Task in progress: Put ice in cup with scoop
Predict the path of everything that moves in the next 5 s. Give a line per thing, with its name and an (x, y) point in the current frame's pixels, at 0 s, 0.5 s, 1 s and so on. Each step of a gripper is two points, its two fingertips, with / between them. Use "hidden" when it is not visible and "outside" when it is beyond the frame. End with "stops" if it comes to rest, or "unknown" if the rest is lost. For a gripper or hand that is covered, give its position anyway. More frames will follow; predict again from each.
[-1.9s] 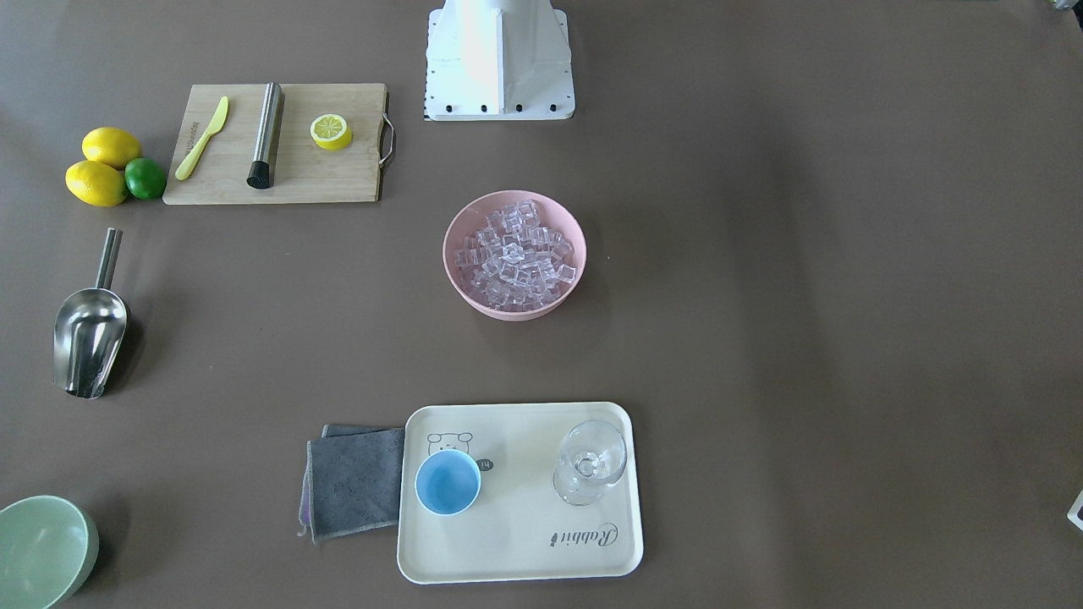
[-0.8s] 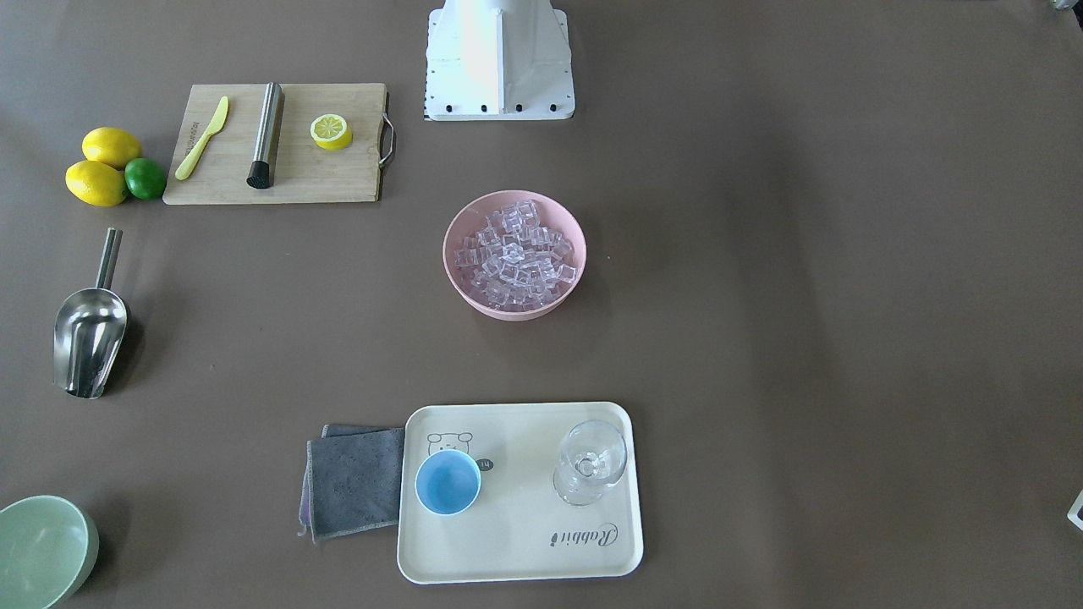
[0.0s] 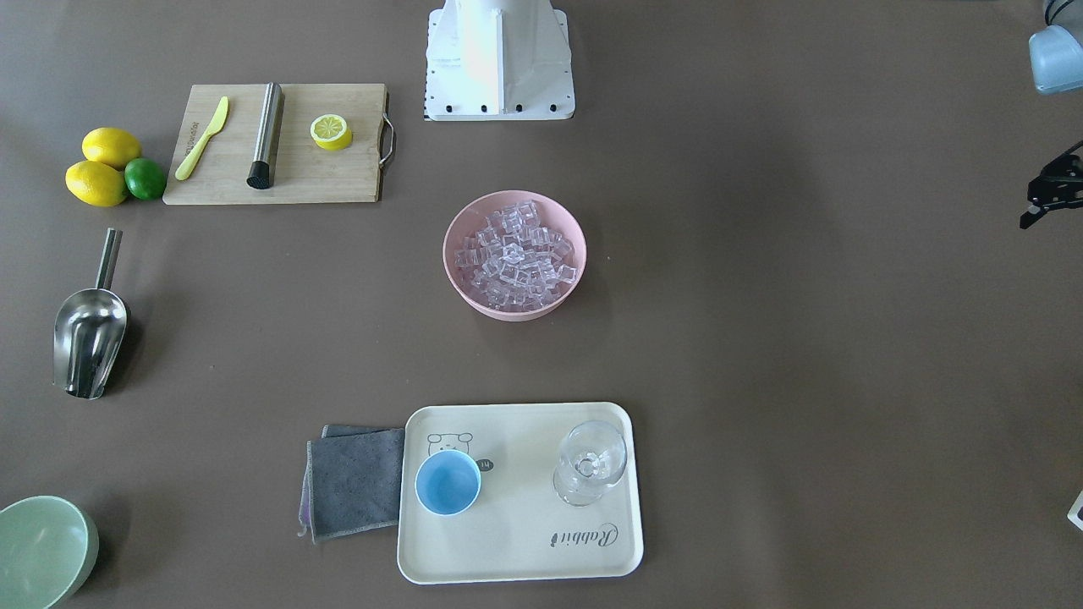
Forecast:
metal scoop: (93, 328) (93, 328) (93, 328) (93, 328) (95, 328) (96, 328) (107, 316) (105, 303) (93, 292) (81, 282) (106, 251)
left gripper: outside outside outside (123, 256)/(65, 256) (121, 257)/(82, 256) (119, 259)/(100, 257) (120, 244)/(103, 243) (100, 231)/(84, 233) (65, 222)/(50, 227) (30, 212)/(16, 221) (34, 188)/(21, 199)
right gripper: (1022, 225)/(1081, 254) (937, 229)/(982, 270) (853, 234)/(881, 285) (777, 238)/(793, 297) (720, 243)/(732, 300) (663, 248)/(671, 303) (638, 258)/(644, 312) (620, 259)/(626, 313) (606, 254)/(612, 308) (592, 249)/(598, 303) (585, 246)/(589, 300)

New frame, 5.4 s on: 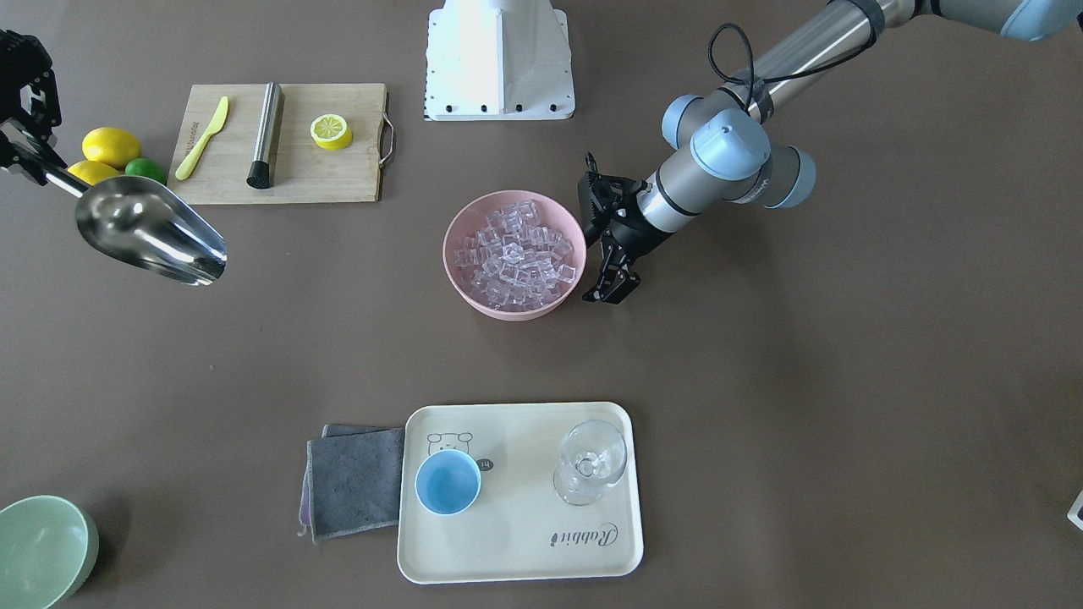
metal scoop: (140, 222) (198, 216) (256, 211) (314, 206) (368, 209) (404, 213) (417, 219) (429, 224) (440, 229) (450, 234) (459, 241)
left gripper: (54, 164)/(41, 178) (114, 161)/(101, 174) (174, 158)/(161, 171) (234, 156)/(222, 168) (300, 160)/(288, 171) (345, 165)/(334, 175) (364, 172)/(354, 182) (381, 176)/(370, 186) (395, 180)/(385, 190) (408, 189)/(398, 199) (420, 200)/(410, 210)

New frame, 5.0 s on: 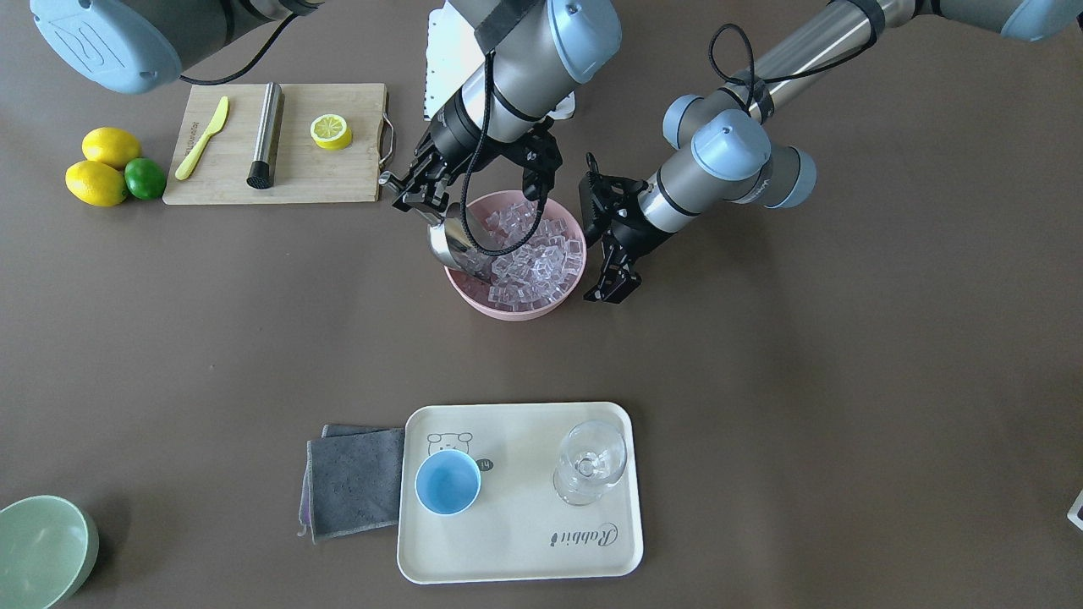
metal scoop: (459, 240) (468, 247) (470, 248) (472, 248) (475, 249) (478, 250) (484, 247) stops
clear ice cube: (569, 271) (569, 274) (569, 276) (569, 279) (569, 281) (569, 281) (573, 280) (575, 279) (574, 280) (580, 295) (594, 327)
clear ice cube: (550, 276) (553, 276) (555, 276) (556, 277) (557, 277) (557, 277) (561, 276) (563, 276) (563, 278) (567, 288) (574, 309)
clear ice cube: (540, 257) (545, 257) (547, 258) (550, 258) (552, 259) (554, 259) (558, 258) (560, 258) (559, 259) stops
small heap of clear ice cubes: (509, 264) (516, 265) (519, 266) (522, 266) (525, 266) stops
left gripper: (420, 200)/(409, 210) (426, 203)/(416, 215) (425, 208)/(415, 220) (423, 213)/(414, 226) (420, 218)/(412, 231) (417, 222)/(409, 235) (422, 222)/(414, 235) (424, 220)/(417, 234) (422, 215)/(416, 229) stops

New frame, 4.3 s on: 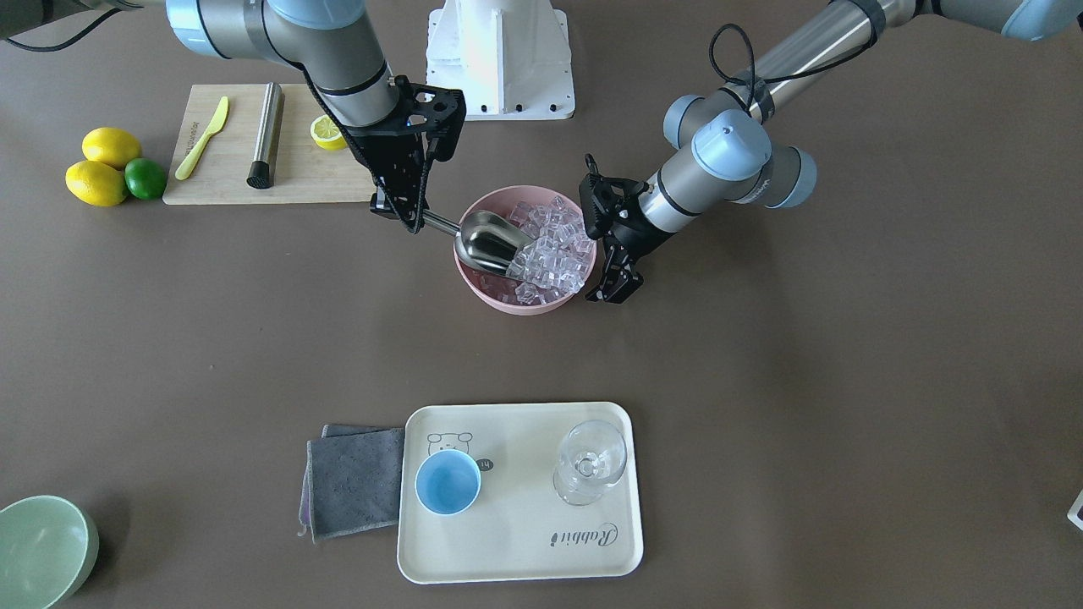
metal scoop: (484, 242) (485, 244) (486, 246) (489, 247) (495, 247) (497, 249) (482, 261) (467, 273) (438, 314) (405, 371) (401, 394)
clear ice cube: (574, 281) (588, 313) (603, 345) (613, 367) stops
clear ice cube: (563, 279) (571, 300) (579, 321) (586, 341) (591, 360) (596, 376) stops
clear ice cube: (558, 261) (560, 266) (562, 271) (568, 277) (580, 286) (592, 297) (597, 320) (603, 343) stops
clear ice cube: (547, 274) (549, 278) (552, 282) (556, 287) (566, 296) (573, 308) (569, 340) (564, 371) stops
small heap of clear ice cubes: (531, 264) (531, 266) (531, 269) (533, 270) (538, 268) (539, 268) (523, 284) (506, 299) (477, 346) (443, 409) (438, 431)
left gripper: (421, 211)/(415, 227) (420, 210)/(413, 225) (419, 209)/(411, 224) (419, 209)/(411, 224) (422, 211)/(414, 226) (422, 214)/(413, 229) (406, 221)/(397, 236) (390, 227)/(380, 242) (363, 256)/(350, 271) (334, 301)/(321, 316) (331, 321)/(317, 336)
right gripper: (584, 245)/(587, 299) (584, 245)/(587, 299) (585, 245)/(587, 299) (585, 245)/(587, 299) (585, 245)/(588, 299) (586, 246)/(590, 300) (590, 248)/(595, 302) (595, 250)/(600, 304) (607, 240)/(618, 297) (640, 221)/(659, 280) (708, 220)/(743, 276)

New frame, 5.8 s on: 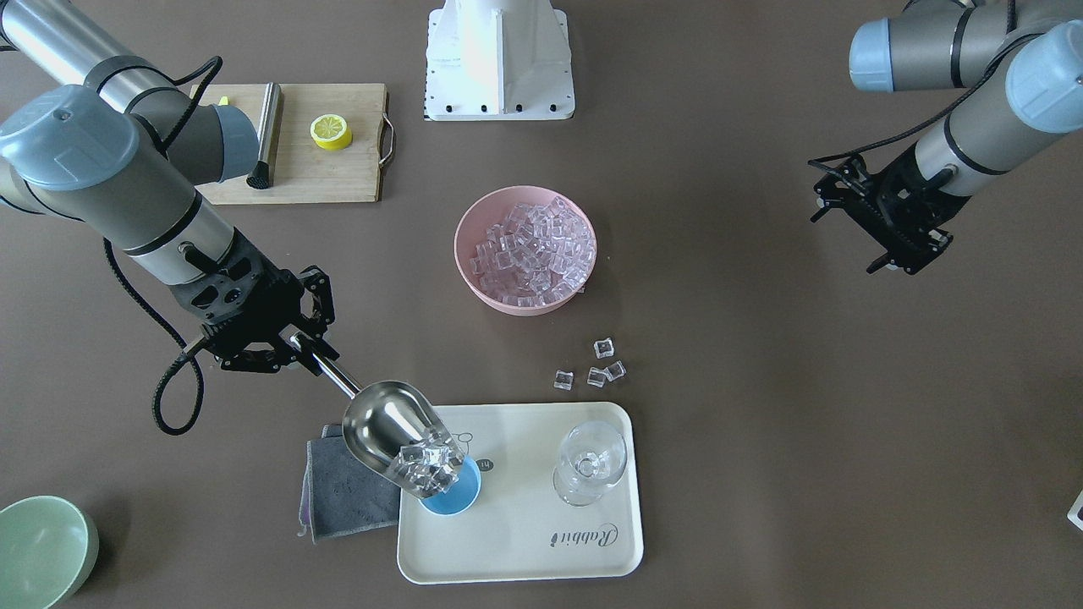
metal scoop: (394, 430) (390, 409) (376, 412) (270, 387) (150, 356) (106, 356) (63, 356) (22, 357) stops
small heap of clear ice cubes: (430, 464) (446, 476) stops
left gripper: (325, 352)/(311, 365) (322, 338)/(308, 351) (307, 337)/(292, 350) (224, 300)/(207, 310) (130, 256)/(110, 263) (97, 262)/(77, 267) (65, 269)/(46, 272) (34, 276)/(15, 277) (54, 275)/(9, 272) (66, 274)/(5, 269) outside
right gripper: (812, 218)/(870, 271) (987, 210)/(1066, 238) outside outside outside outside outside outside outside outside outside

